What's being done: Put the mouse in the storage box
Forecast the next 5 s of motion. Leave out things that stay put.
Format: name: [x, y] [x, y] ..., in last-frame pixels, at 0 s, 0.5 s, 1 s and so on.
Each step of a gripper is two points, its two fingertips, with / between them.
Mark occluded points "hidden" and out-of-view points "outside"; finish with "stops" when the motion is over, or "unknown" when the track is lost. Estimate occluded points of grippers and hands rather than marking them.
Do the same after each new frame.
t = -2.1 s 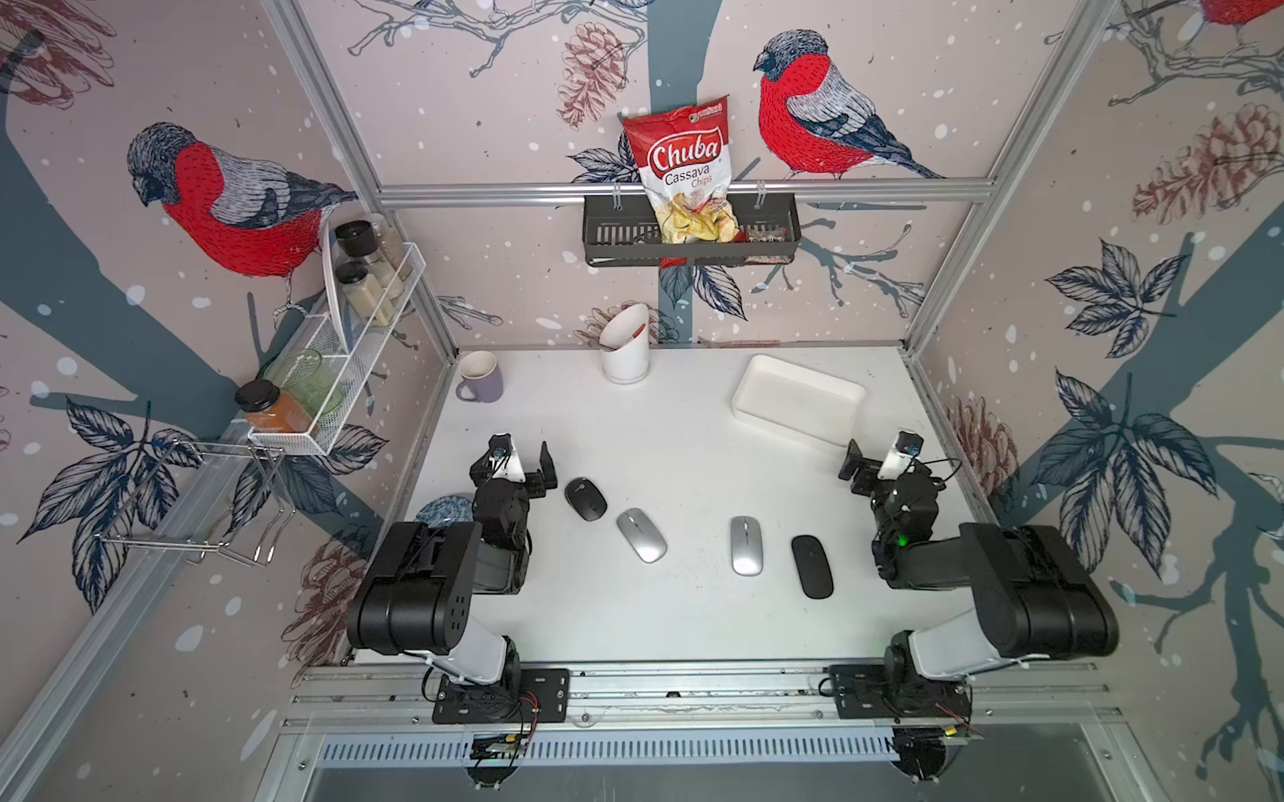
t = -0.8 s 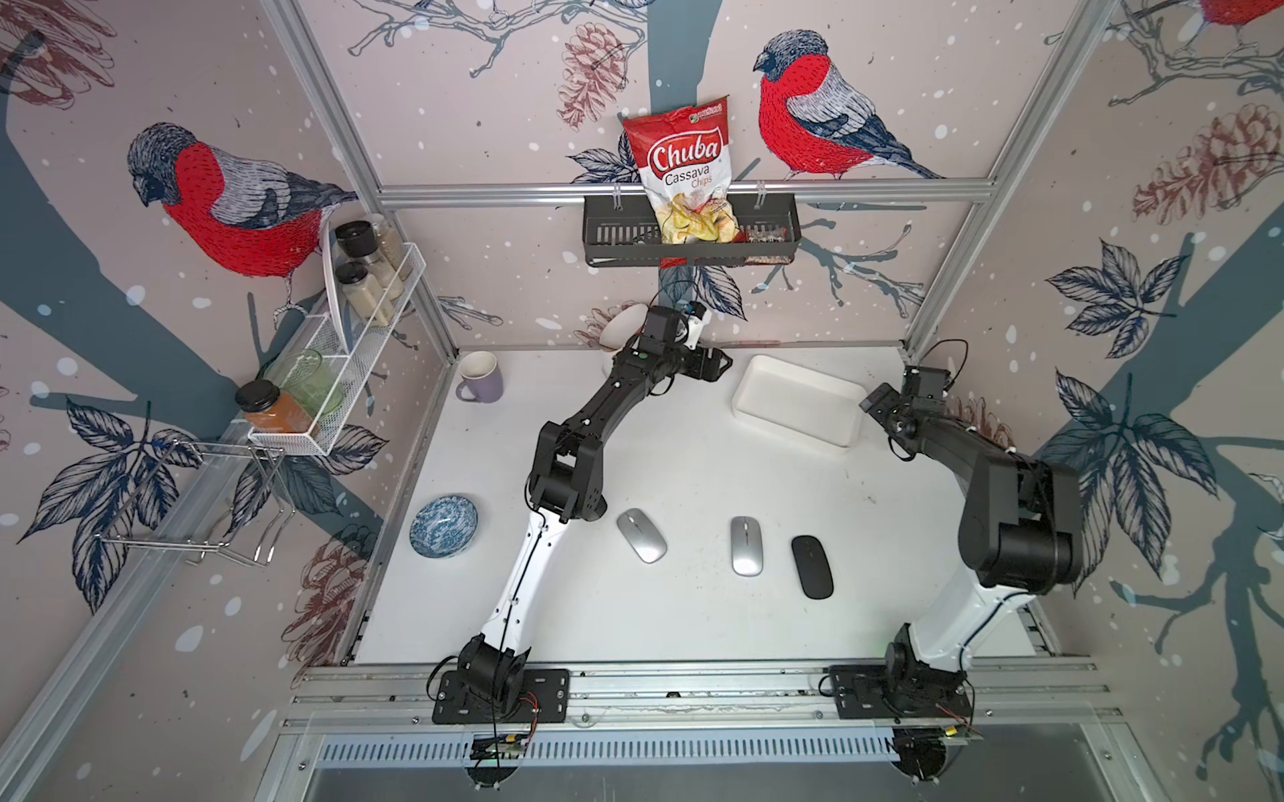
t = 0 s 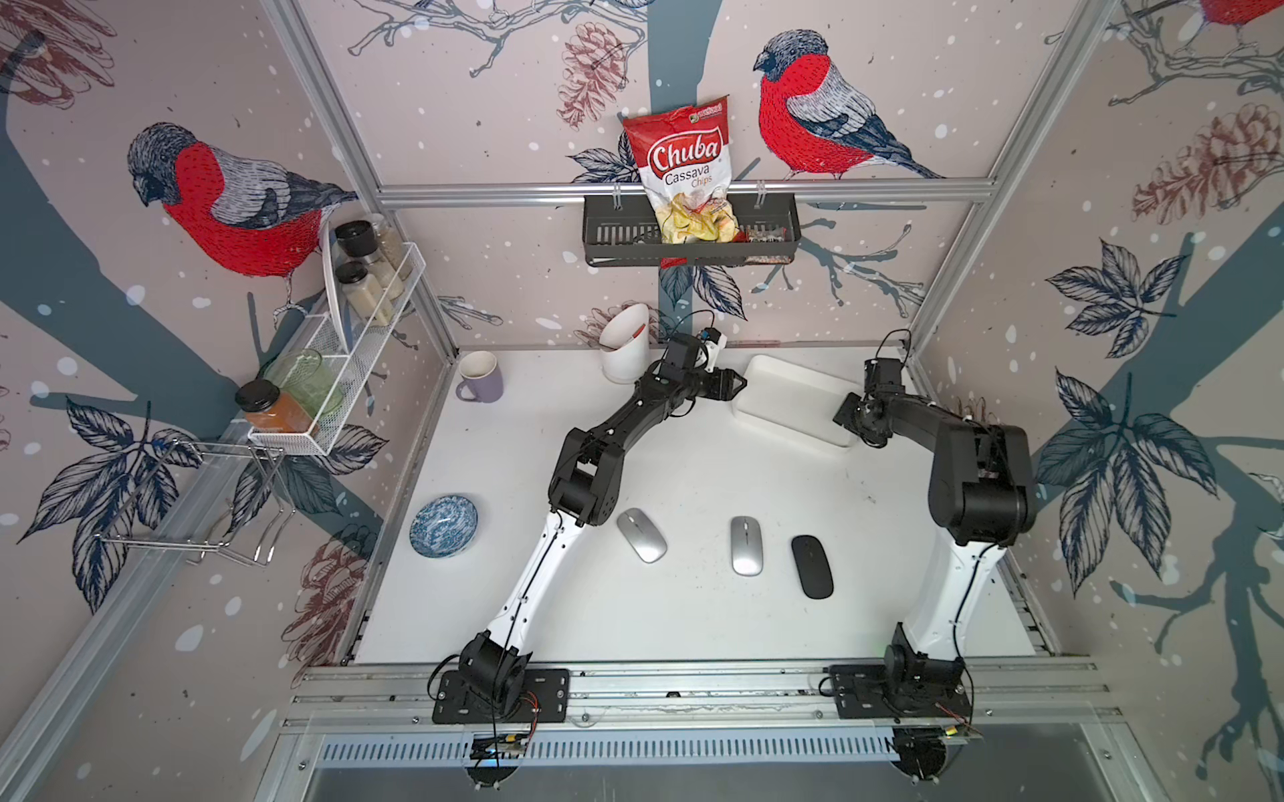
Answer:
white storage tray: [799, 399] [771, 410] [744, 420] [719, 431] [700, 439] stops
flat black mouse: [810, 565] [810, 565] [810, 565] [810, 565] [810, 565] [810, 565] [810, 565] [809, 566] [806, 567] [796, 555] [783, 510]
robot's left gripper: [727, 378]/[747, 381] [707, 385]/[728, 388] [665, 386]/[689, 387] [615, 422]/[641, 422] [594, 436]/[622, 436] [591, 439]/[621, 439] [594, 445]/[632, 452] [604, 511]/[642, 531] stops
robot's right gripper: [839, 416]/[858, 427] [827, 424]/[838, 428] [811, 435]/[816, 436] [775, 443]/[779, 443] [758, 441]/[761, 441] [754, 445]/[762, 445] [771, 457]/[813, 461] [785, 525]/[836, 534] [780, 562]/[821, 569] [778, 554]/[808, 559] [775, 510]/[805, 514]

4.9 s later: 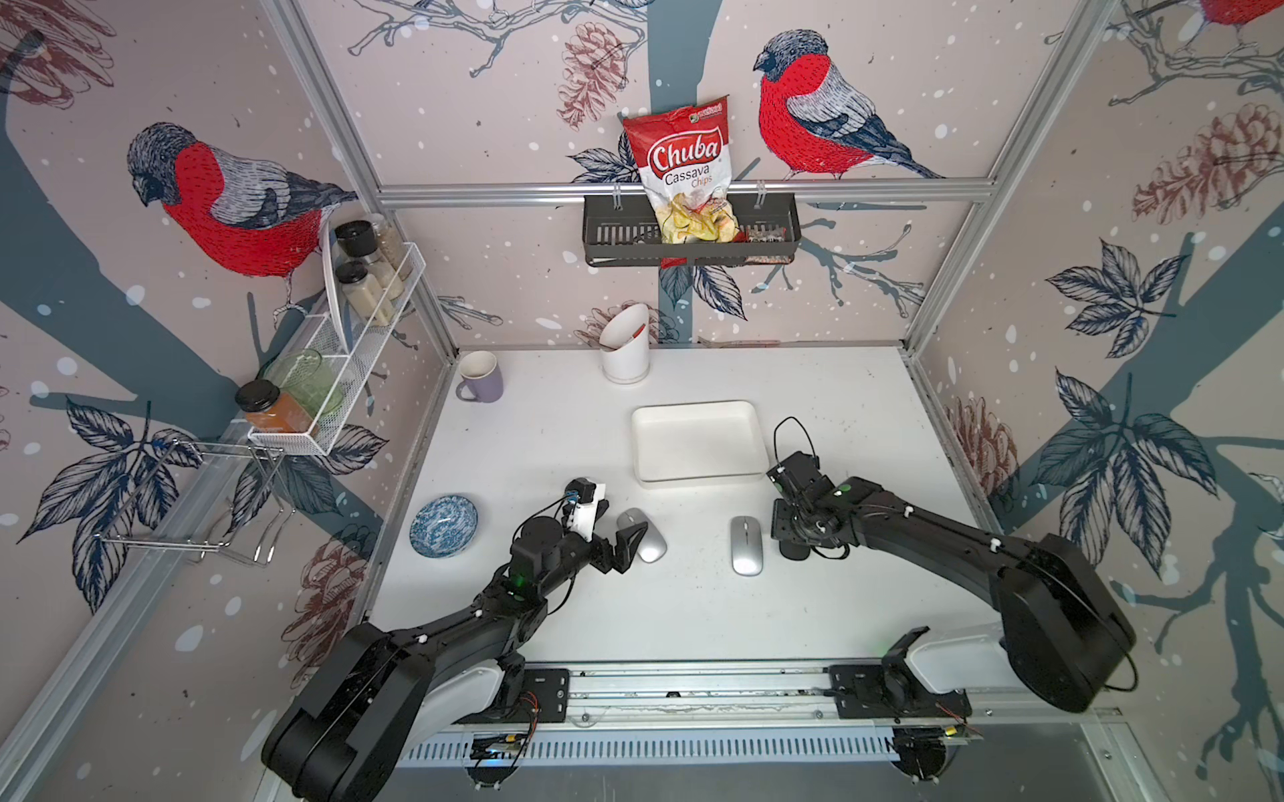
flat black mouse: [792, 529] [744, 435] [731, 420] [736, 445] stops
silver mouse: [746, 545] [746, 545] [746, 545] [746, 545] [746, 545] [746, 545] [746, 545] [744, 545] [735, 536] [724, 482] [709, 422]
robot's right gripper: [778, 524]/[808, 529] [730, 428]/[759, 429] [713, 415]/[740, 412] [720, 445]/[747, 441] [721, 438]/[754, 433] [713, 450]/[758, 443] [717, 531]/[766, 532] [713, 539]/[754, 541] [716, 535]/[745, 535] [704, 469]/[733, 468] [688, 414]/[716, 411]

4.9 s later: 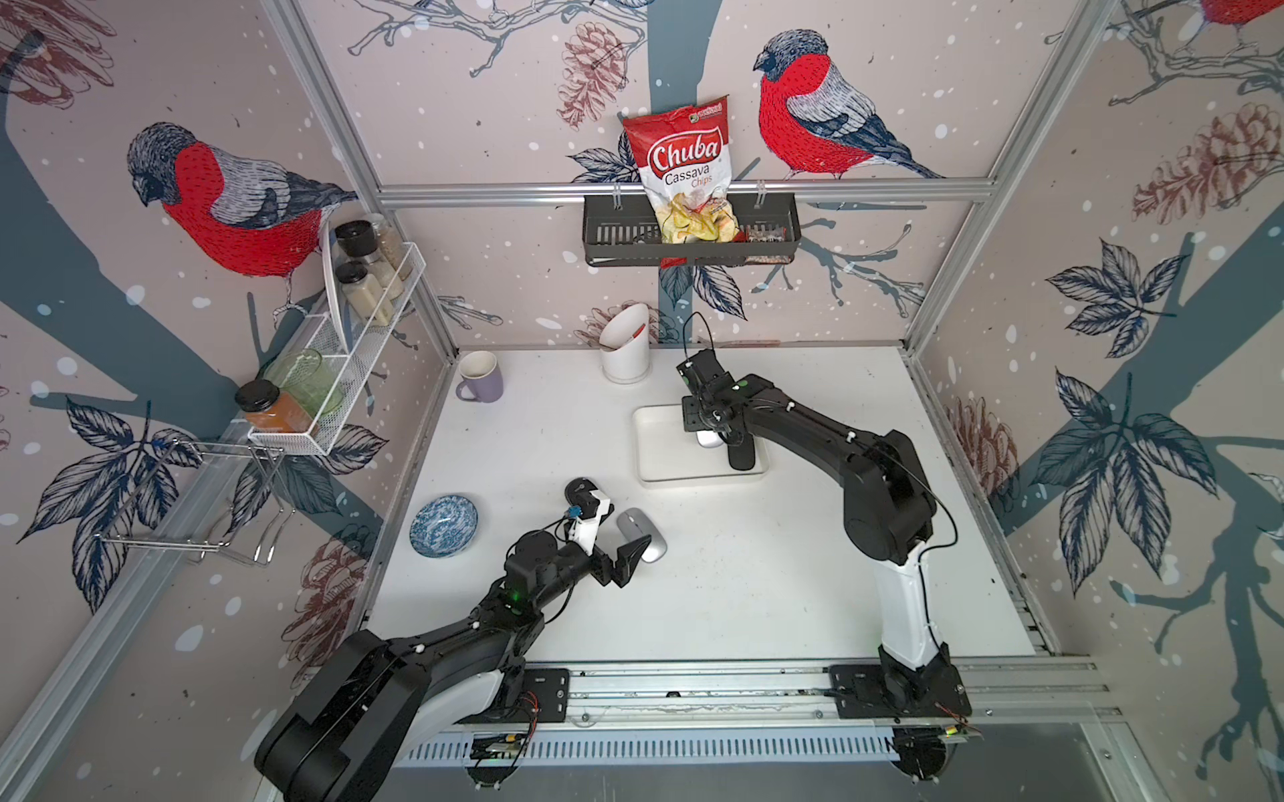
robot's left gripper: [614, 508]/[650, 538] [616, 507]/[651, 536] [616, 507]/[652, 536] [616, 507]/[652, 537] [616, 508]/[652, 537] [585, 493]/[629, 507] [580, 493]/[625, 474] [604, 532]/[649, 511] [624, 539]/[666, 523] [632, 539]/[663, 530] [616, 541]/[646, 536]
robot's right gripper: [690, 415]/[718, 412] [692, 432]/[720, 427] [696, 440]/[725, 436] [695, 443]/[725, 439] [703, 443]/[734, 437] [701, 428]/[743, 423] [716, 438]/[759, 436] stops

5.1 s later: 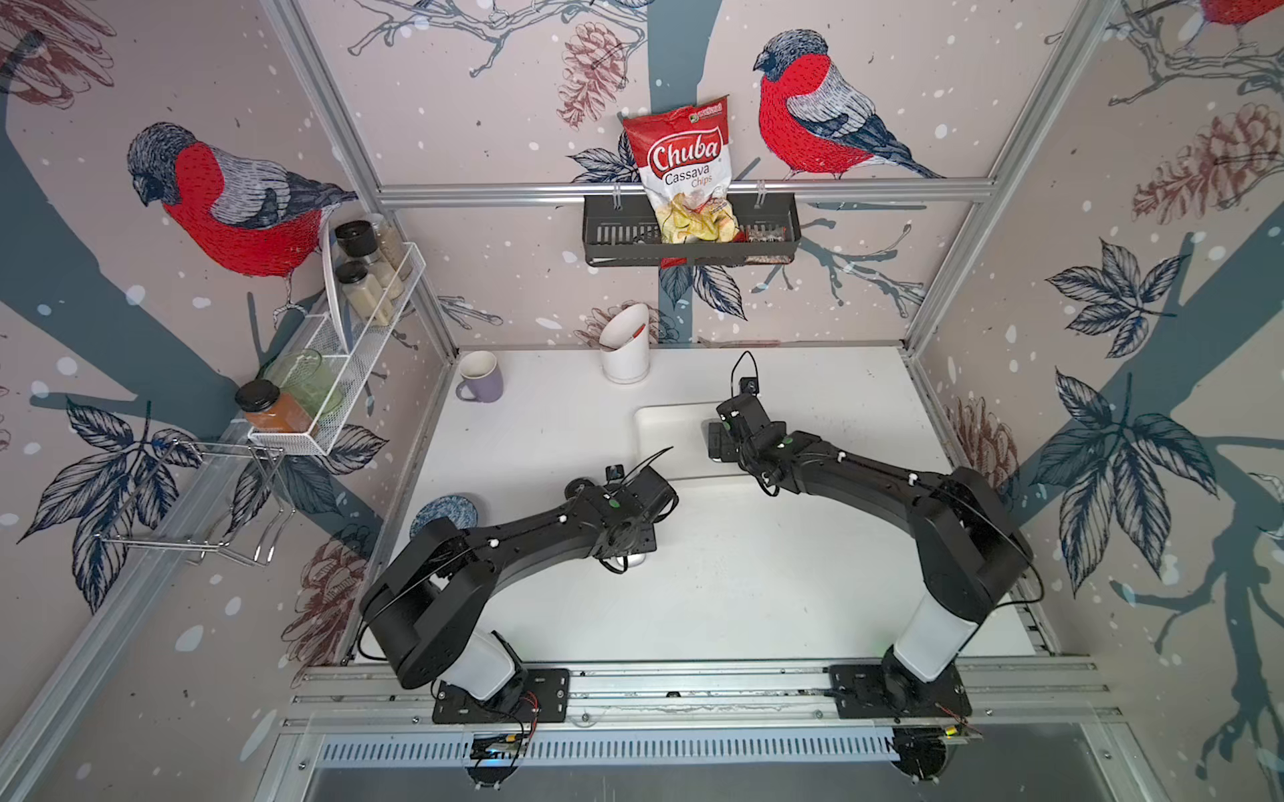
silver mouse: [626, 537] hidden [668, 451] [688, 443] stops
robot's left gripper: [613, 540]/[643, 535] [612, 501]/[643, 498] [650, 448]/[680, 448] [678, 435]/[705, 438] [679, 446]/[706, 448] [678, 445]/[711, 447] [656, 430]/[696, 429] [563, 459]/[609, 445] [535, 510]/[578, 487] [561, 496]/[601, 478] [570, 503]/[603, 490]
robot's right gripper: [716, 432]/[762, 431] [723, 433]/[770, 433] [745, 428]/[793, 432] [753, 428]/[802, 434] [752, 432]/[799, 437] [749, 429]/[796, 434] [748, 428]/[797, 432] [752, 431]/[802, 433] [689, 460]/[733, 436] [677, 459]/[720, 433] [680, 456]/[725, 431]

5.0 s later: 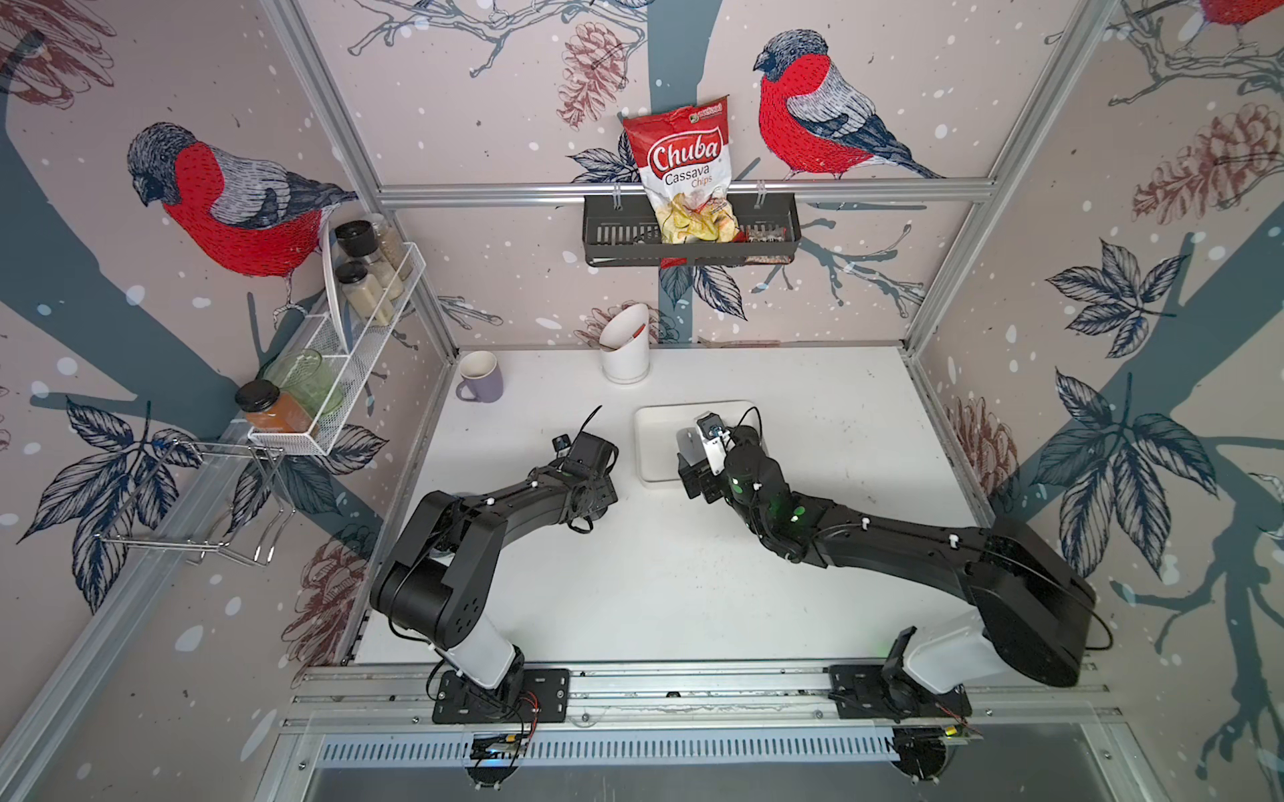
rounded black mouse: [586, 497] [588, 497] [588, 475] [630, 442] [664, 439] [666, 450] stops
robot's left gripper: [570, 503]/[603, 490] [571, 500]/[601, 489] [569, 470]/[599, 462] [620, 427]/[650, 424] [654, 436]/[681, 435] [653, 444]/[683, 442] [648, 415]/[692, 412] [540, 456]/[593, 457] [502, 463]/[553, 459] [494, 455]/[544, 451] [504, 447]/[553, 448]
robot's right gripper: [680, 456]/[725, 431] [676, 459]/[721, 433] [683, 450]/[730, 427] [726, 422]/[778, 415] [748, 427]/[799, 425] [747, 427]/[798, 425] [761, 421]/[812, 421] [827, 429]/[882, 437] [851, 449]/[904, 462] [853, 448]/[906, 459] [857, 440]/[908, 451]

